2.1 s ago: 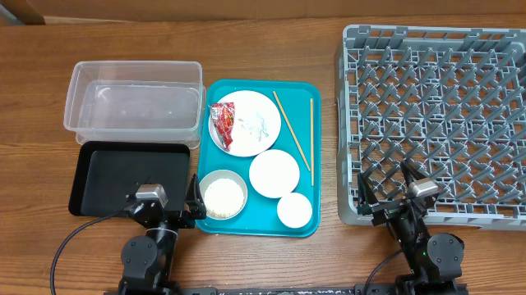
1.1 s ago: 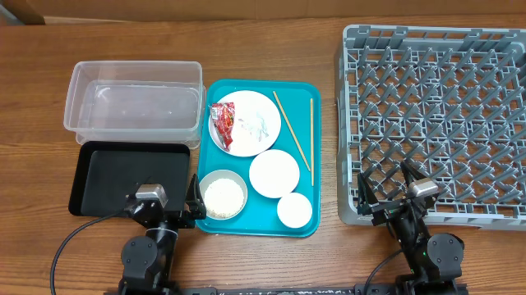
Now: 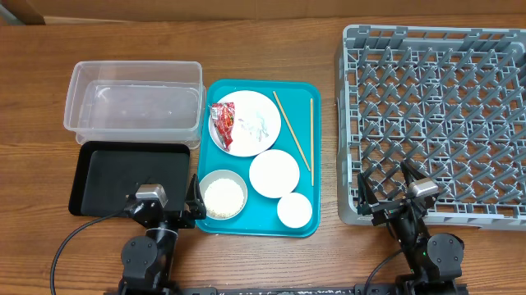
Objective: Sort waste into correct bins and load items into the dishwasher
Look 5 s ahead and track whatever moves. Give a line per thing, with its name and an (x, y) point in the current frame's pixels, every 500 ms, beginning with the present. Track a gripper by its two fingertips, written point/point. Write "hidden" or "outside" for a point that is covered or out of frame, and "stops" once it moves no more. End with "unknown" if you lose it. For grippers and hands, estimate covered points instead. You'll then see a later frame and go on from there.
white cup: (294, 210) (294, 210) (294, 210) (294, 210) (294, 210) (294, 210) (294, 210) (292, 196) (285, 170) (283, 160) (293, 159)
robot's left gripper: (154, 178)/(195, 176) (154, 178)/(195, 176) (156, 178)/(197, 177) (184, 175)/(221, 187) (186, 169)/(225, 179) (228, 180)/(261, 185) (266, 199)/(288, 207) (274, 212)/(275, 212) (255, 161)/(255, 161) (265, 158)/(265, 158) (274, 155)/(274, 155)
robot's right gripper: (360, 174)/(401, 162) (360, 174)/(401, 162) (360, 174)/(401, 162) (351, 180)/(388, 165) (363, 181)/(403, 169) (354, 160)/(390, 161) (354, 154)/(388, 164) (353, 155)/(387, 165) (349, 152)/(381, 160) (340, 154)/(369, 159) (333, 155)/(357, 155)

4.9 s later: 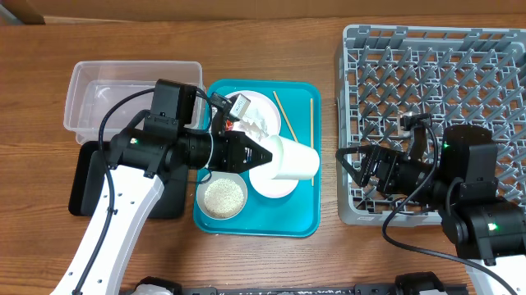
white cup: (291, 159) (301, 158) (301, 161) (328, 170) (355, 180) (382, 190) (372, 193) stops
light grey bowl: (222, 194) (222, 194) (222, 194) (222, 194) (222, 194) (222, 194) (222, 194) (222, 194) (220, 195) (216, 194) (191, 183)
white rice: (224, 197) (224, 197) (224, 197) (224, 197) (224, 197) (224, 197) (224, 197) (224, 197) (222, 198) (218, 197) (190, 189)
robot's left gripper: (271, 157)/(271, 157) (282, 154)/(282, 154) (284, 155)/(284, 155) (284, 154)/(285, 155) (255, 153)/(278, 152) (249, 154)/(273, 152) (238, 171)/(265, 171) (237, 187)/(260, 189) (239, 198)/(249, 198) (238, 206)/(238, 206) (201, 171)/(202, 171)
robot's right gripper: (336, 154)/(361, 157) (324, 171)/(334, 150) (308, 181)/(313, 154) (301, 174)/(306, 158) (371, 181)/(392, 187) (379, 191)/(404, 203) (377, 156)/(411, 172) (368, 164)/(400, 175) stops

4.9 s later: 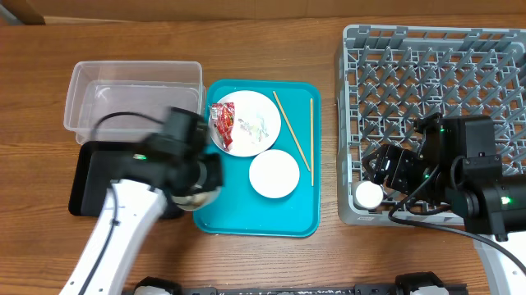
light grey bowl: (196, 186) (171, 170) (166, 159) (162, 156) (172, 158) (207, 178) (216, 187) (214, 185) (214, 183) (215, 182) (215, 187)
white rice: (196, 190) (162, 187) (156, 193) (156, 191) (156, 191) (156, 189) (154, 183) stops
robot's left gripper: (215, 178)/(215, 177) (172, 157)/(172, 157) (161, 148)/(161, 148) (155, 145)/(155, 145) (166, 149)/(166, 149) (224, 176)/(224, 176) (242, 196)/(242, 196) (236, 198)/(236, 198) (238, 185)/(241, 186) (239, 185)/(240, 185) (237, 194)/(238, 194)

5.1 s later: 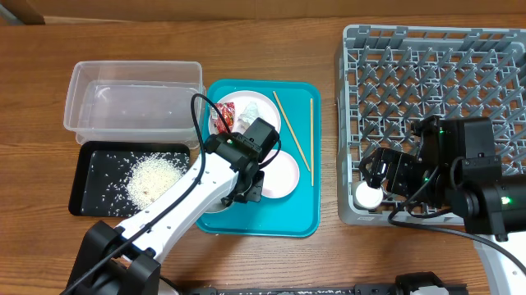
robot's left gripper: (237, 194)/(239, 194) (236, 197)/(238, 198) (237, 196)/(238, 196) (237, 197)/(238, 198) (236, 200)/(237, 200) (237, 198)/(239, 198) (216, 196)/(251, 203) (245, 120)/(278, 126) (248, 137)/(248, 137) (177, 85)/(178, 85) (199, 101)/(224, 100)

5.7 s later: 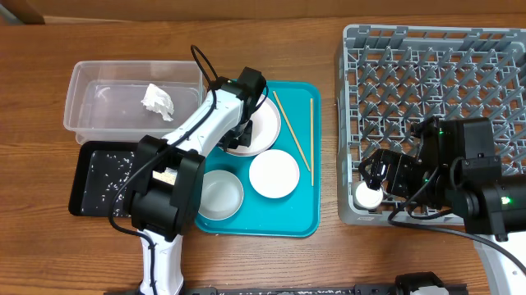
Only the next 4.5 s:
robot's left gripper: (224, 144)/(224, 144) (199, 97)/(200, 97) (148, 110)/(182, 100) (118, 143)/(167, 138) (92, 170)/(156, 165) (104, 175)/(165, 172) (96, 144)/(161, 148) (127, 171)/(180, 175) (155, 170)/(200, 177) (160, 171)/(203, 178)

